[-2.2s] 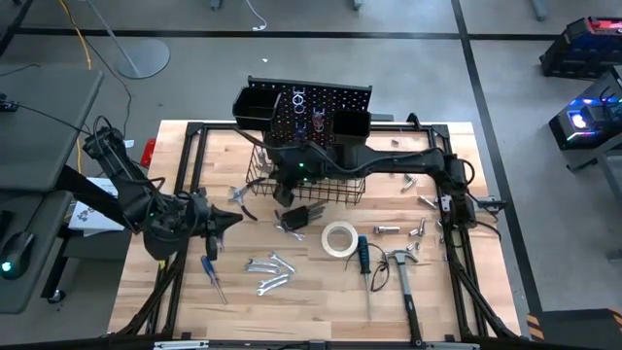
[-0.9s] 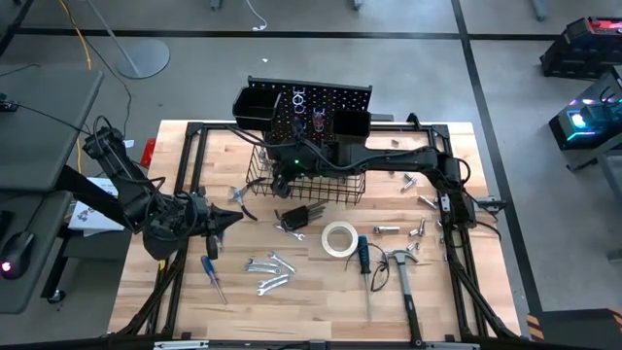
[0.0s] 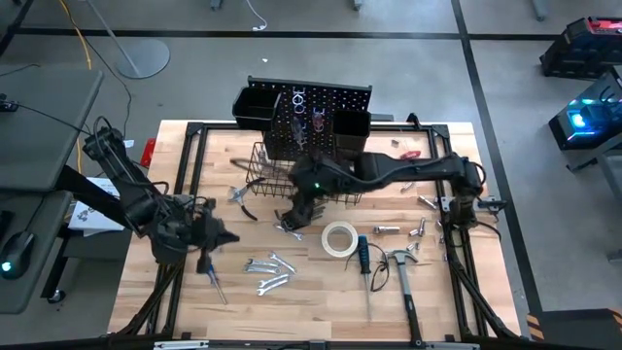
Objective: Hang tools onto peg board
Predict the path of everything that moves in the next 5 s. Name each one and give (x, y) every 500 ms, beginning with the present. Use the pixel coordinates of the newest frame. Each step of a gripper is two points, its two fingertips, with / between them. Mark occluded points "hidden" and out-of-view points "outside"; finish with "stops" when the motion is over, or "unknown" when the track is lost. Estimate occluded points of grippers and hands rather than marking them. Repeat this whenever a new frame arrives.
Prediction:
robot's left gripper: (239, 240)/(239, 240) (262, 263)/(259, 272) (247, 269)/(246, 278) (242, 283)/(242, 283) (242, 289)/(242, 289) (245, 283)/(245, 283) (243, 277)/(243, 277) (244, 274)/(244, 274) (252, 272)/(250, 280) (252, 271)/(250, 279) (259, 269)/(259, 270)
robot's right gripper: (288, 199)/(294, 186) (333, 258)/(339, 245) (297, 271)/(297, 271) (279, 268)/(279, 268) (282, 264)/(282, 264) (284, 263)/(284, 263) (278, 268)/(278, 268) (286, 268)/(286, 268) (287, 267)/(287, 267) (288, 271)/(288, 271) (293, 255)/(293, 255)

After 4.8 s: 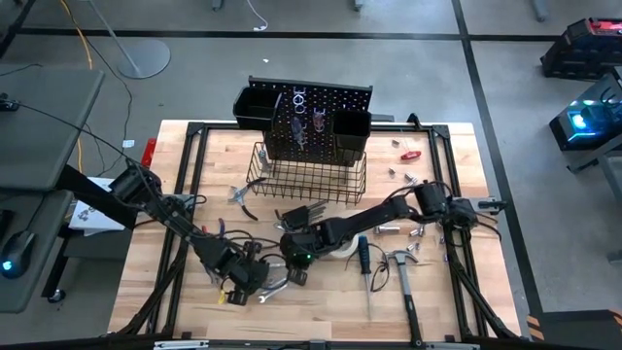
large silver wrench: hidden hidden hidden (255, 254) (253, 254) (241, 258) hidden (241, 258) (241, 258) hidden (284, 260)
robot's left gripper: (254, 275)/(254, 276) (264, 257)/(264, 257) (271, 258)/(271, 259) (275, 249)/(275, 261) (277, 258)/(277, 258) (260, 247)/(260, 247) (254, 259)/(254, 259) (260, 259)/(260, 259) (258, 254)/(258, 254) (265, 255)/(265, 255) (270, 239)/(270, 239)
robot's right gripper: (291, 263)/(291, 263) (294, 244)/(294, 244) (304, 244)/(304, 244) (317, 250)/(317, 250) (329, 253)/(329, 253) (334, 243)/(334, 243) (331, 242)/(331, 242) (331, 242)/(331, 242) (331, 242)/(331, 242) (335, 239)/(335, 239) (341, 242)/(341, 242)

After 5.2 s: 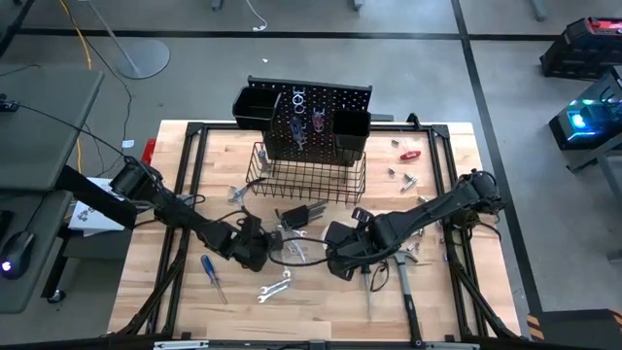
large silver wrench: (284, 260) (288, 272) hidden hidden hidden hidden hidden hidden (310, 254) stops
robot's left gripper: (274, 243)/(274, 243) (281, 251)/(281, 251) (284, 249)/(284, 249) (286, 249)/(286, 249) (288, 256)/(288, 256) (261, 250)/(261, 250) (254, 264)/(254, 264) (255, 279)/(255, 279) (287, 246)/(287, 246) (295, 238)/(295, 238) (295, 244)/(295, 244)
robot's right gripper: (339, 243)/(339, 243) (315, 265)/(315, 265) (283, 284)/(286, 280) (286, 271)/(295, 264) (295, 278)/(299, 273) (279, 280)/(279, 280) (302, 283)/(302, 283) (308, 269)/(308, 269) (323, 294)/(323, 294) (342, 276)/(342, 276) (343, 267)/(343, 267)

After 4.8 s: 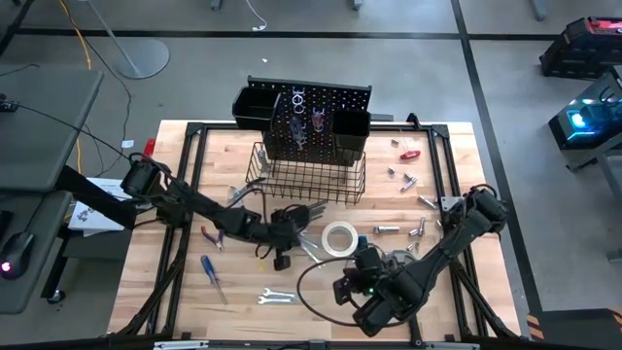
large silver wrench: (312, 256) (312, 256) (312, 256) (319, 257) hidden hidden hidden hidden (328, 275) hidden hidden
robot's left gripper: (300, 244)/(300, 244) (300, 242)/(300, 242) (298, 241)/(298, 241) (298, 247)/(298, 247) (302, 264)/(302, 264) (303, 263)/(303, 263) (304, 265)/(304, 265) (305, 266)/(305, 266) (296, 257)/(296, 257) (272, 227)/(272, 227) (295, 246)/(295, 246)
robot's right gripper: (345, 269)/(345, 269) (342, 264)/(342, 264) (341, 262)/(341, 262) (343, 267)/(343, 267) (325, 270)/(326, 269) (318, 283)/(328, 272) (322, 273)/(330, 262) (323, 280)/(328, 272) (327, 278)/(327, 278) (322, 264)/(322, 264) (330, 270)/(330, 270)

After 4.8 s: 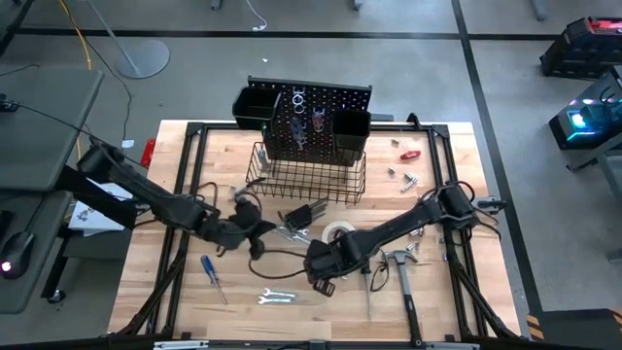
large silver wrench: hidden (321, 269) (321, 268) (321, 267) (321, 267) (324, 269) hidden (331, 280) (331, 280) hidden hidden
robot's left gripper: (276, 227)/(276, 227) (317, 260)/(317, 260) (312, 268)/(312, 268) (315, 267)/(315, 267) (316, 263)/(316, 263) (314, 268)/(314, 268) (311, 271)/(311, 271) (312, 269)/(312, 269) (312, 269)/(312, 269) (302, 271)/(302, 271) (262, 236)/(262, 236)
robot's right gripper: (326, 266)/(326, 266) (339, 282)/(339, 282) (344, 283)/(344, 283) (344, 282)/(344, 282) (344, 282)/(344, 282) (345, 282)/(345, 282) (339, 275)/(339, 275) (323, 280)/(331, 268) (327, 284)/(334, 274) (340, 273)/(340, 273) (277, 214)/(277, 214)

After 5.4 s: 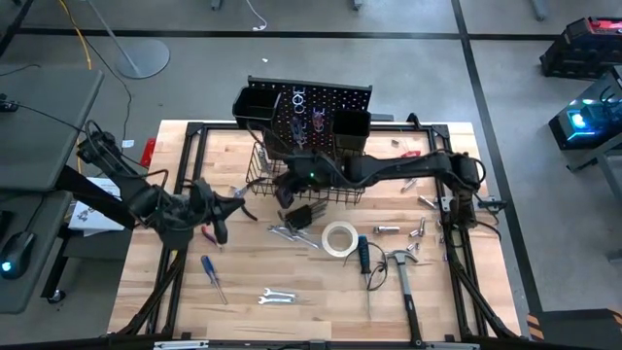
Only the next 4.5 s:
robot's left gripper: (245, 200)/(245, 200) (246, 200)/(246, 200) (246, 200)/(246, 200) (246, 200)/(246, 200) (246, 201)/(246, 201) (254, 227)/(254, 227) (280, 245)/(280, 245) (288, 240)/(288, 240) (277, 226)/(277, 226) (272, 226)/(272, 226)
robot's right gripper: (273, 181)/(273, 181) (267, 178)/(267, 178) (268, 178)/(268, 178) (274, 173)/(274, 173) (278, 174)/(283, 168) (298, 191)/(304, 176) (338, 234)/(344, 218) (367, 276)/(367, 276) (368, 286)/(368, 286) (368, 284)/(368, 284)

